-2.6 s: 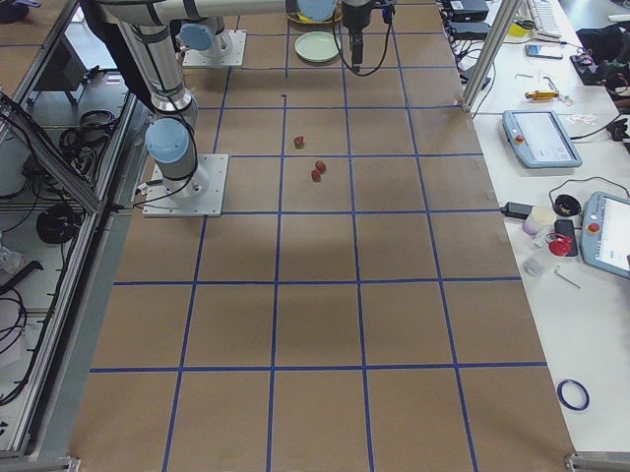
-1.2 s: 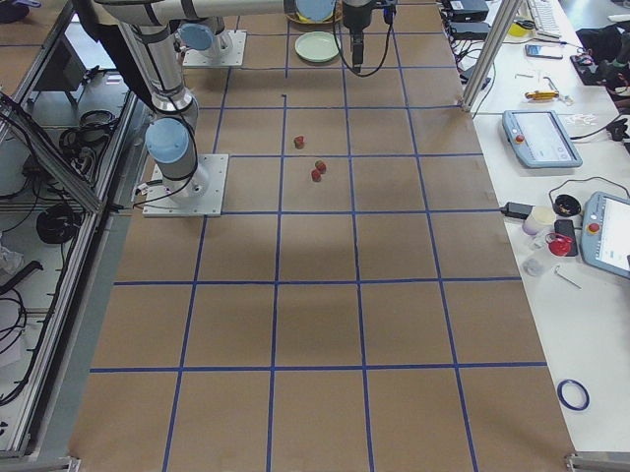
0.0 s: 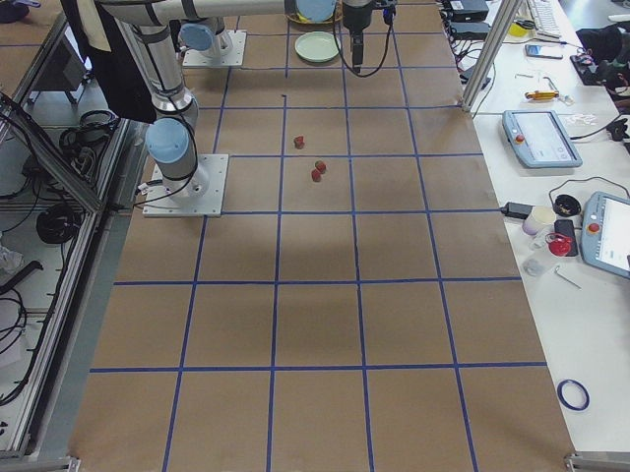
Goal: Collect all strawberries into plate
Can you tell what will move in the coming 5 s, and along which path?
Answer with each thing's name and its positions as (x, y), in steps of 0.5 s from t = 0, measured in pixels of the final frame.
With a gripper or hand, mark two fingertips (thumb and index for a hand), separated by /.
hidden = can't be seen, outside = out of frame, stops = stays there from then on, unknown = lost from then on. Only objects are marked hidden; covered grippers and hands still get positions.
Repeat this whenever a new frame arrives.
robot's left gripper: outside outside outside outside outside outside outside outside outside stops
robot's right gripper: (355, 53)/(356, 73) (355, 53)/(356, 73) (355, 53)/(356, 73) (355, 54)/(356, 73) (349, 65)/(350, 84) (347, 69)/(348, 88) (347, 74)/(347, 94) (344, 101)/(342, 121) (331, 137)/(330, 157) (316, 154)/(318, 174) (311, 160)/(316, 180)

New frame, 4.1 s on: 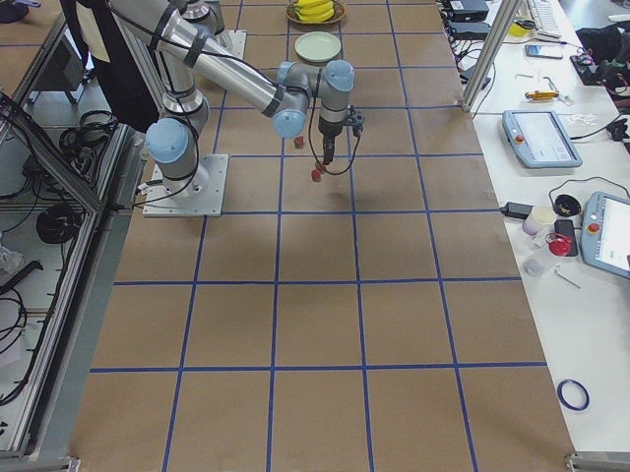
red strawberry: (316, 175) (316, 175) (316, 175) (316, 175) (316, 175) (319, 172) (322, 169) (325, 164) (334, 132) (338, 108) (335, 96)
robot's right gripper: (326, 144)/(326, 164) (314, 157)/(316, 177) (312, 162)/(318, 181) (312, 165)/(321, 183) (309, 166)/(319, 183) (311, 172)/(316, 180) (315, 172)/(319, 179) (328, 162)/(331, 169) (338, 130)/(339, 137) (336, 100)/(336, 106) (336, 91)/(336, 97)

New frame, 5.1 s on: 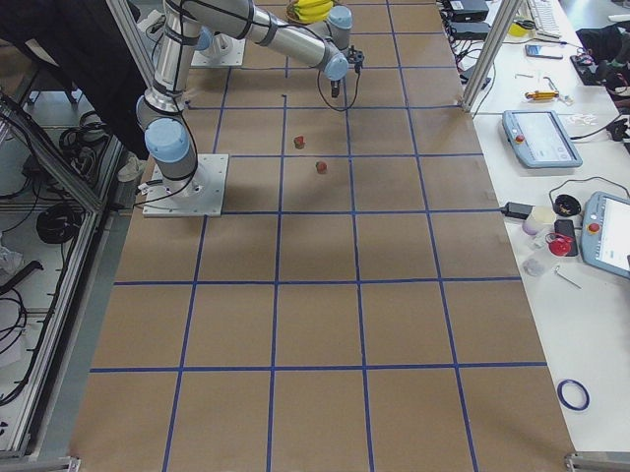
red strawberry: (321, 166) (321, 166) (321, 166) (321, 166) (321, 166) (321, 166) (321, 166) (322, 155) (324, 126) (326, 96) (326, 86)
pink plate: hidden hidden hidden hidden (26, 40) (28, 53) (30, 66) (27, 84) (16, 110) (4, 136) hidden
human hand: outside outside outside outside (39, 20)/(45, 20) (36, 31)/(36, 32) (32, 43)/(27, 44) (30, 50)/(22, 51) outside outside outside
robot's right gripper: (334, 92)/(334, 98) (330, 88)/(330, 99) (338, 90)/(338, 107) (345, 120)/(348, 138) (339, 145)/(342, 164) (322, 155)/(324, 174) (319, 162)/(321, 175) (324, 164)/(325, 170) (338, 126)/(338, 132) (327, 90)/(327, 96) (324, 75)/(324, 81)

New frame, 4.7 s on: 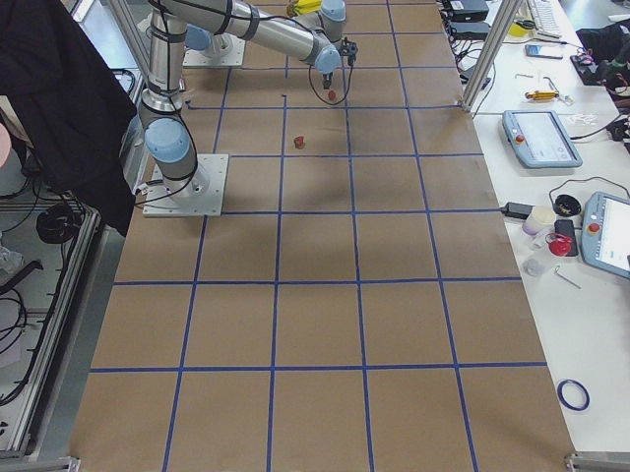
robot's right gripper: (327, 83)/(326, 89) (323, 75)/(323, 81) (324, 82)/(324, 87) (324, 78)/(324, 91) (324, 63)/(324, 81) (324, 78)/(325, 94) (318, 104)/(322, 121) (312, 119)/(316, 136) (303, 130)/(307, 146) (298, 136)/(301, 148) (296, 140)/(297, 149)

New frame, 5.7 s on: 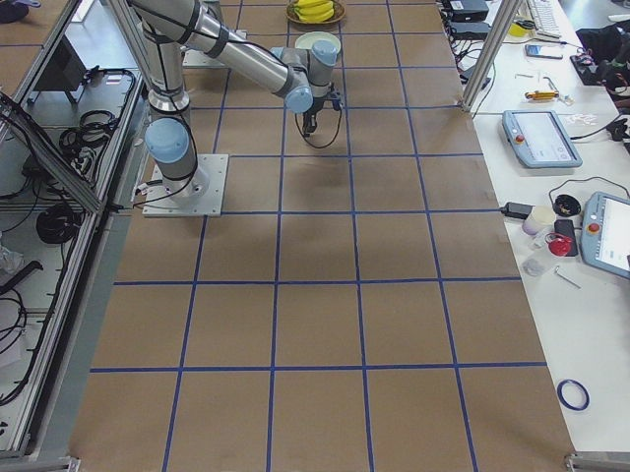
red strawberry: (306, 133) (311, 98) (317, 87) (323, 78) (326, 80) stops
robot's right gripper: (305, 130)/(306, 136) (309, 92)/(309, 98) (316, 72)/(316, 78) (320, 76)/(320, 82) (320, 74)/(319, 84) (322, 66)/(320, 82) (335, 63)/(333, 81) (351, 59)/(347, 78) (352, 67)/(349, 86) (343, 69)/(338, 88) (348, 55)/(343, 75)

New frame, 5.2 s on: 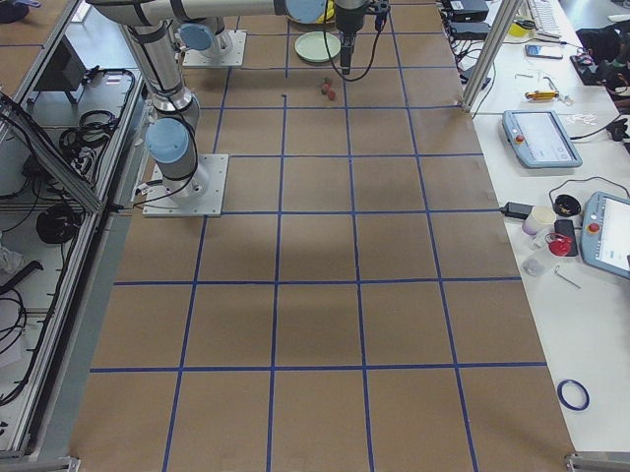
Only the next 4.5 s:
red strawberry: (328, 82) (328, 82) (328, 82) (328, 82) (328, 82) (328, 79) (330, 72) (329, 64) (323, 54) (318, 45)
robot's left gripper: outside (333, 3)/(334, 16) (340, 43)/(341, 55) (336, 63)/(338, 76) (332, 72)/(334, 83) (328, 79)/(329, 86) (328, 78)/(328, 83) (334, 57)/(333, 62) (325, 41)/(324, 46) (321, 40)/(319, 47)

